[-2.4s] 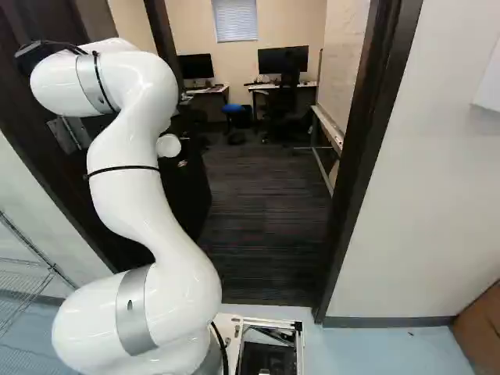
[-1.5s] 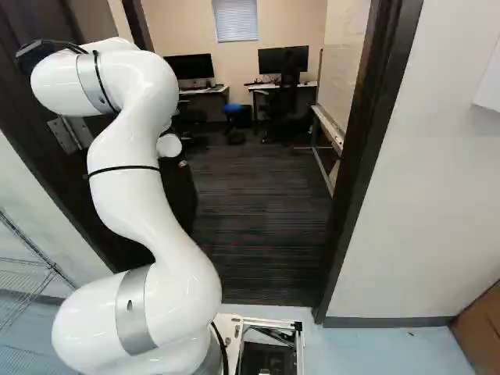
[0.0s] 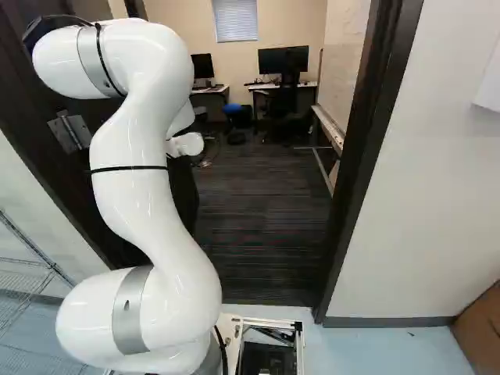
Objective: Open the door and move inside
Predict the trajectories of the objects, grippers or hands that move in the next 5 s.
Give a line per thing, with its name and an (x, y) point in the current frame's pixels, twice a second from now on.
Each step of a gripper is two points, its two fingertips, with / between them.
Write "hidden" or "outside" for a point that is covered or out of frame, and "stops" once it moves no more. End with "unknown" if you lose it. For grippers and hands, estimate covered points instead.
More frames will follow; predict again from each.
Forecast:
black two-finger gripper: (178, 121)/(210, 122) (184, 124)/(217, 125) (190, 127)/(223, 127) (194, 132)/(229, 132) (195, 133)/(230, 134) (197, 138)/(235, 138) (198, 147)/(241, 148) (198, 159)/(247, 160) (197, 169)/(250, 170) (196, 174)/(251, 176) (195, 176)/(252, 177)

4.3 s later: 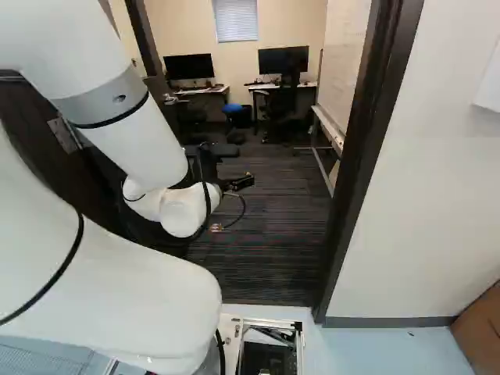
dark wooden door: (123, 119) (123, 119) (123, 119) (126, 120) (119, 126) (108, 137) (96, 148) (86, 161) (79, 184) (75, 202) (72, 217)

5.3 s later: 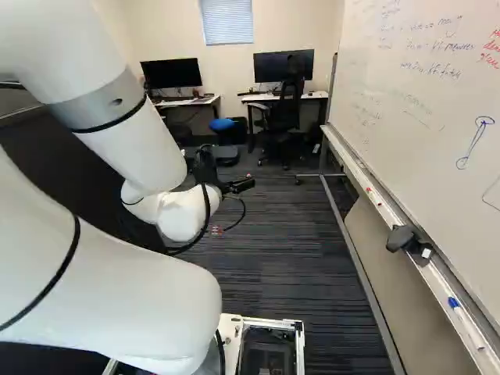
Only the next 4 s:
dark wooden door: (70, 225) (65, 238) (59, 253) (52, 278) (46, 300) (41, 321) (28, 345) (12, 361) hidden

